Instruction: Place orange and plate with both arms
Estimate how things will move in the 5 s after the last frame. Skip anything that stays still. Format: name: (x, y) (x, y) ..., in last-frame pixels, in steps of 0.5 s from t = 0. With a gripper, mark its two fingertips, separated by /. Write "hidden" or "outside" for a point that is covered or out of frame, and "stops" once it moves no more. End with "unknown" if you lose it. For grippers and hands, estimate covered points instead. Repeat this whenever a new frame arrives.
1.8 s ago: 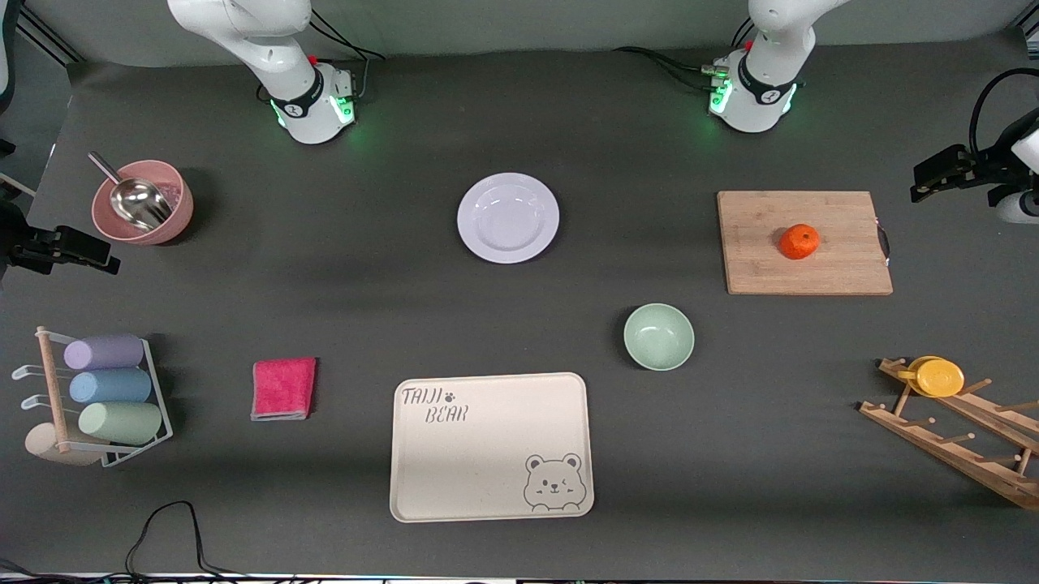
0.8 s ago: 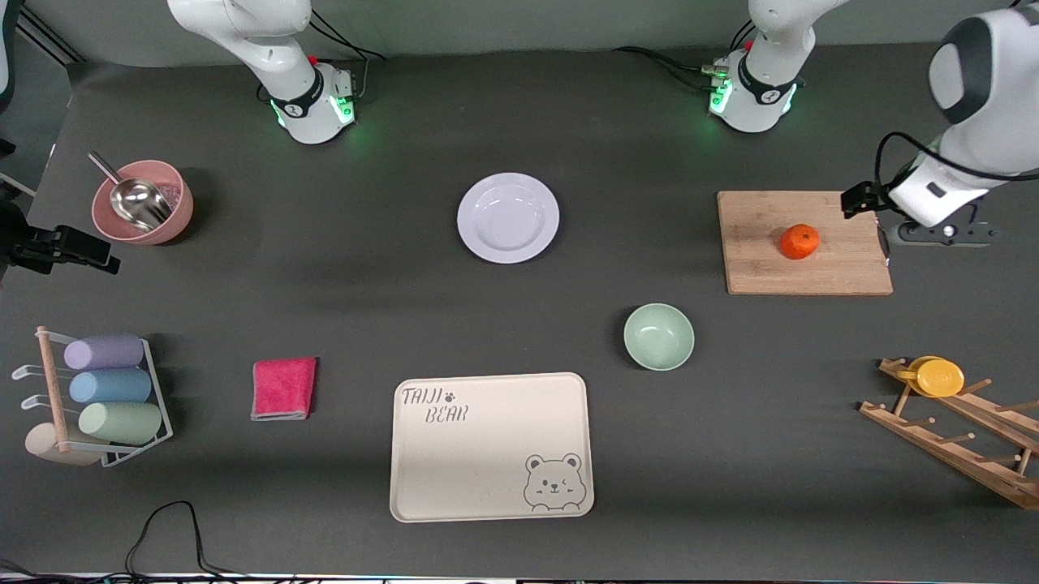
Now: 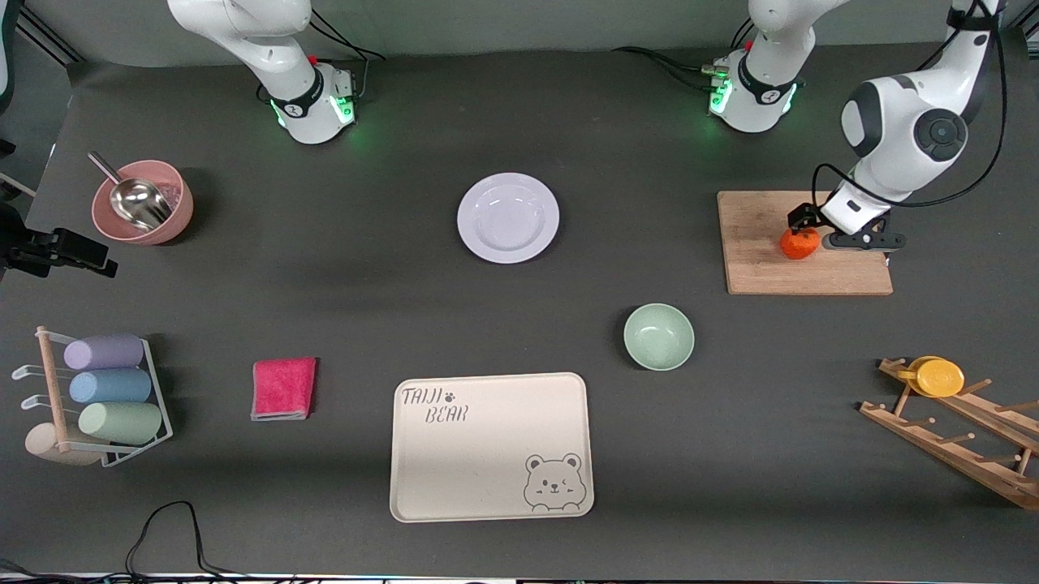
orange: (799, 242) (797, 242) (800, 240) (792, 229) (737, 205) (633, 182) (559, 179) (522, 200) (514, 212) stops
robot's left gripper: (796, 232)/(840, 233) (781, 240)/(822, 241) (783, 241)/(813, 243) (792, 231)/(823, 231) (713, 201)/(747, 199) (617, 179)/(650, 173) (539, 167)/(570, 159) (500, 207)/(528, 196) (487, 214)/(515, 204) (490, 218)/(518, 207) (485, 221)/(522, 207)

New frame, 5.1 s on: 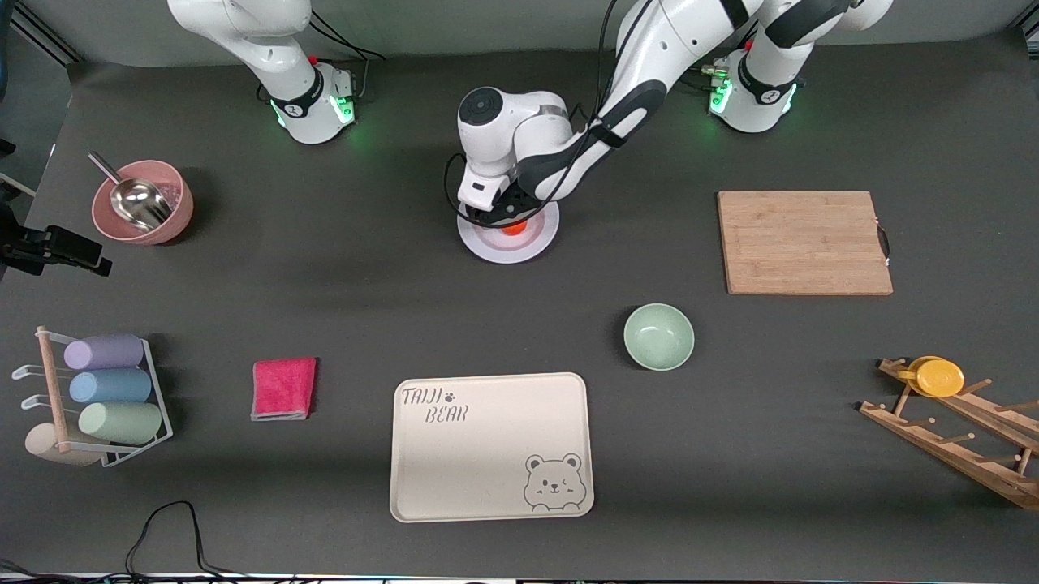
robot's left gripper: (485, 222)/(522, 208) (513, 240)/(555, 224) (644, 280)/(695, 262) (851, 298)/(905, 283) (940, 290)/(999, 277) (1036, 235)/outside (1034, 238)/outside (1016, 251)/outside (1016, 251)/outside (1005, 258)/outside (997, 261)/outside
robot's right gripper: (44, 268)/(106, 270) (44, 268)/(106, 270) (57, 267)/(118, 268) (205, 254)/(260, 249) (318, 227)/(358, 221) (352, 231)/(369, 216) (392, 238)/(395, 217) (408, 242)/(408, 225) (417, 245)/(418, 234) (427, 244)/(429, 238) (439, 237)/(442, 232)

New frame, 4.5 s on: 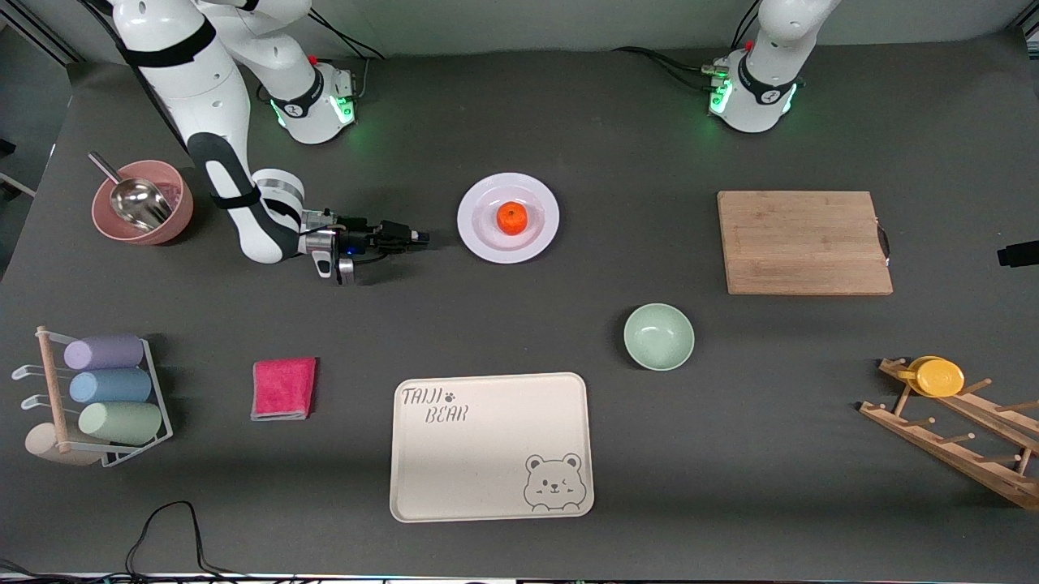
orange: (511, 217) (511, 217) (511, 217) (511, 217) (513, 218) (515, 218) (518, 219) (507, 227) (494, 236) (481, 245) (468, 323)
pale lavender plate: (508, 217) (508, 217) (508, 217) (508, 217) (510, 217) (511, 216) (513, 216) (502, 224) (490, 232) (478, 241) (464, 320)
robot's left gripper: (1005, 258)/outside (997, 261)/outside (997, 261)/outside (968, 276)/(1030, 271) (966, 279)/(1028, 274) (966, 279)/(1028, 274) (961, 286)/(1023, 281) (957, 286)/(1019, 280) stops
robot's right gripper: (427, 244)/(429, 238) (440, 237)/(442, 232) (446, 233)/(449, 227) (456, 230)/(460, 224) (465, 227)/(469, 221) (471, 223)/(472, 222) (473, 222)/(473, 221) (473, 226)/(474, 225) (463, 230)/(463, 229) (431, 242)/(431, 241) (414, 315)/(414, 314)

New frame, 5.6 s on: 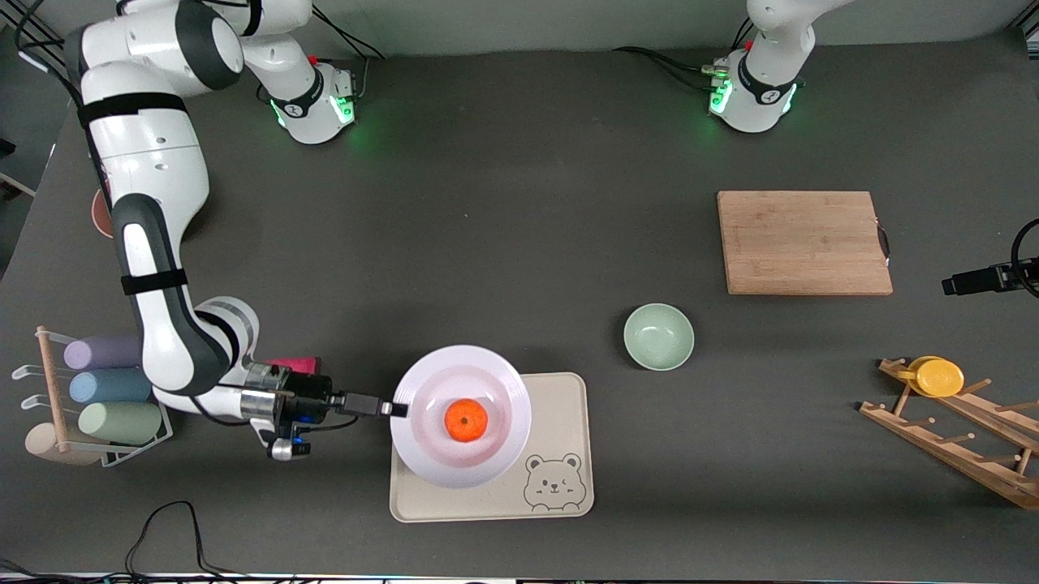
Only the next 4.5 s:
orange: (466, 420) (466, 449) stops
pale lavender plate: (461, 415) (461, 446) (469, 443) stops
robot's left gripper: (949, 288)/(1010, 279) (947, 288)/(1008, 280) (945, 209)/(1019, 200) (939, 218)/(1011, 209) (940, 219)/(1012, 209) (939, 221)/(1010, 212) (938, 222)/(1009, 212) (932, 230)/(1002, 217) stops
robot's right gripper: (409, 411)/(409, 411) (412, 440)/(412, 440) (423, 437)/(423, 437) (426, 436)/(427, 436) (427, 437)/(428, 436) (425, 439)/(427, 436) (409, 443)/(412, 440) (375, 440)/(379, 439) (289, 375)/(304, 375) (162, 299)/(205, 295)

